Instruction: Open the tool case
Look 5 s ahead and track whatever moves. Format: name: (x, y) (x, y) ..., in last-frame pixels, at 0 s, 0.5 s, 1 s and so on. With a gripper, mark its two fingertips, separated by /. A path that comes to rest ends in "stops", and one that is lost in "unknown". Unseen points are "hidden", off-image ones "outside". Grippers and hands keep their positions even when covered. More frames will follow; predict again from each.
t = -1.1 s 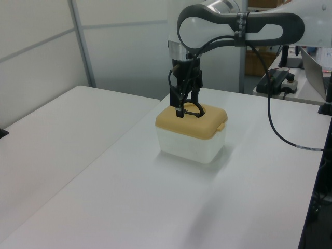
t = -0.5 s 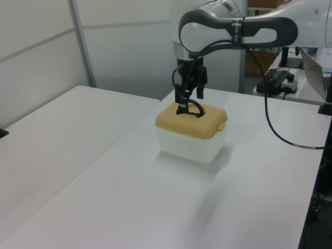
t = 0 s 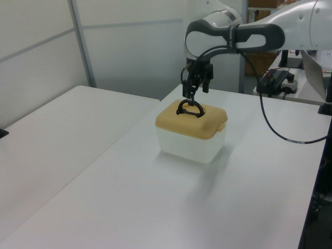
yellow lid with black handle: (191, 119) (191, 119) (191, 119) (191, 119) (190, 118) (182, 115) (174, 135) (166, 172) (161, 196) (158, 205) (158, 204)
gripper: (206, 92)/(192, 105) (200, 101)/(189, 114) (199, 99)/(192, 108) (194, 106)/(192, 108) (193, 105)/(192, 107) (185, 101)/(184, 102) (175, 116)/(174, 117) (165, 157)/(163, 159) (161, 184)/(160, 186) (159, 191)/(157, 194) (163, 178)/(157, 187)

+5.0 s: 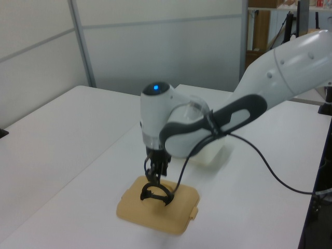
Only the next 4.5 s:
gripper: (163, 178)/(157, 187) (182, 119)/(168, 134) (194, 104)/(179, 119) (195, 98)/(181, 109) (199, 102)/(187, 113) stops

